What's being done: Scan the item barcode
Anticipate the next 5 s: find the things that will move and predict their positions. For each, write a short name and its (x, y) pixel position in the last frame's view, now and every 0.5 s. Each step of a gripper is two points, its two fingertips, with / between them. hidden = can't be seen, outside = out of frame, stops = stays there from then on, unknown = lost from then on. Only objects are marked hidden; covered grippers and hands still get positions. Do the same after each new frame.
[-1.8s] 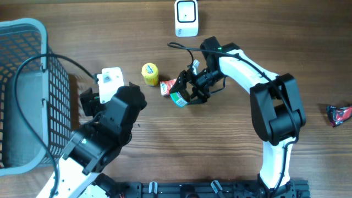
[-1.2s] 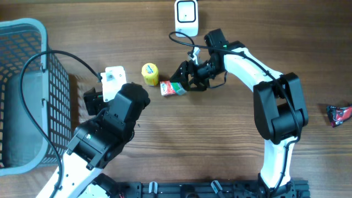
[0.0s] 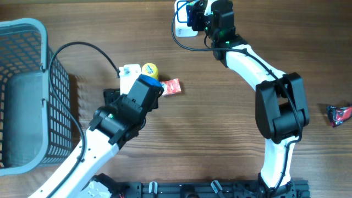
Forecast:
green-labelled tin can: (193, 8) (188, 5) (185, 7) (193, 8) hidden (335, 85) (331, 89) (333, 87) stops
robot's left gripper: (116, 90)/(147, 88) (120, 88)/(151, 85) (120, 88)/(151, 85) (121, 88)/(152, 86) (129, 86)/(160, 84) (145, 90)/(175, 91) (146, 90)/(176, 92) (134, 81)/(165, 79) (75, 91)/(106, 76) (81, 98)/(111, 85) (85, 98)/(115, 85)
robot's right gripper: (188, 6)/(205, 6) (181, 1)/outside (177, 11)/(194, 8) (190, 3)/outside (280, 37)/(303, 38) (331, 75)/(350, 86) (323, 79)/(344, 95) (338, 44)/outside (196, 71)/(223, 64) (168, 98)/(191, 88) (159, 92)/(181, 84)

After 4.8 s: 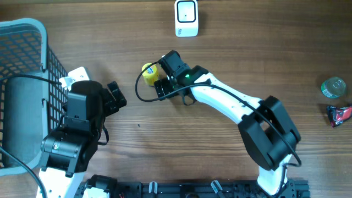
small red and white packet: hidden hidden (177, 96) (177, 99) (177, 102) (175, 78) (178, 21) (190, 10) (187, 8) hidden hidden
robot's left gripper: (84, 98)/(115, 85) (85, 98)/(115, 85) (85, 100)/(115, 87) (85, 100)/(115, 87) (92, 100)/(122, 88) (94, 98)/(123, 87) (95, 93)/(124, 82) (98, 90)/(126, 79) (99, 88)/(127, 77) (98, 90)/(126, 79) (109, 85)/(137, 77)
robot's right gripper: (159, 90)/(182, 81) (161, 89)/(176, 83) (172, 94)/(179, 91) (184, 123)/(193, 120) (169, 105)/(177, 108) (170, 78)/(177, 78) (176, 9)/(186, 7) (186, 7)/(195, 5) (181, 6)/(190, 4) (182, 10)/(191, 7) (277, 20)/(289, 18)

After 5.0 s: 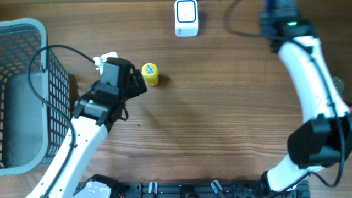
small yellow bottle: (150, 74) (150, 74) (150, 74) (150, 74) (150, 74) (150, 74) (150, 74) (152, 77) (161, 80) (186, 79) (186, 84)
robot's left gripper: (109, 85)/(137, 77) (125, 86)/(154, 82) (125, 87)/(154, 82) (89, 74)/(123, 71) (86, 95)/(121, 95) (66, 100)/(101, 90) (66, 101)/(100, 90) (66, 102)/(100, 91) (66, 102)/(100, 91) (84, 96)/(116, 87) (107, 90)/(137, 85)
robot's right gripper: (277, 20)/(289, 18) (333, 69)/(345, 76) (350, 37)/outside (227, 26)/(251, 32) (138, 60)/(165, 63) (144, 63)/(170, 67) (137, 69)/(162, 74) (145, 76)/(158, 79) (154, 85)/(168, 85) (185, 79)/(200, 81) (173, 84)/(187, 90)

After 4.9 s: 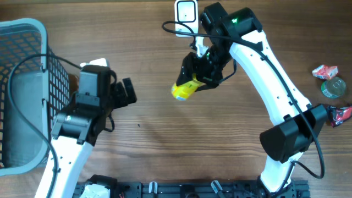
small yellow bottle: (187, 88) (182, 74) (174, 9) (189, 8) (187, 3) hidden (193, 4) (238, 25) (282, 46) (305, 54) (306, 53)
robot's left gripper: (100, 92)/(130, 85) (110, 89)/(140, 85) (108, 88)/(138, 83) (104, 88)/(135, 83) (107, 88)/(137, 83) (107, 87)/(137, 81) (107, 87)/(137, 81) (108, 87)/(138, 82) (130, 85)/(160, 86) (131, 85)/(162, 86) (72, 81)/(113, 79)
robot's right gripper: (178, 85)/(193, 90) (173, 73)/(187, 77) (168, 7)/(183, 5) (185, 13)/(198, 12) (183, 4)/outside (182, 5)/(195, 0) (182, 5)/(195, 1) (252, 10)/(269, 4) (305, 50)/(319, 56) (292, 53)/(315, 62) (323, 16)/outside

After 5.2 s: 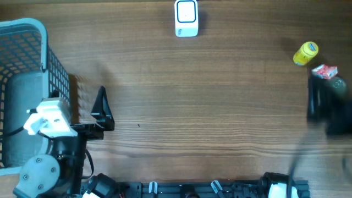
robot's left gripper: (60, 90)/(102, 87) (64, 98)/(106, 96) (64, 98)/(106, 96) (64, 98)/(106, 96) (64, 98)/(106, 96) (64, 98)/(106, 96) (63, 98)/(105, 96) (84, 102)/(116, 100) (91, 106)/(121, 104) (91, 106)/(121, 104) unknown
robot's right gripper: (309, 77)/outside (307, 185)/outside (308, 136)/outside (247, 116)/(287, 97) (238, 107)/(268, 95) (237, 109)/(266, 98) stops

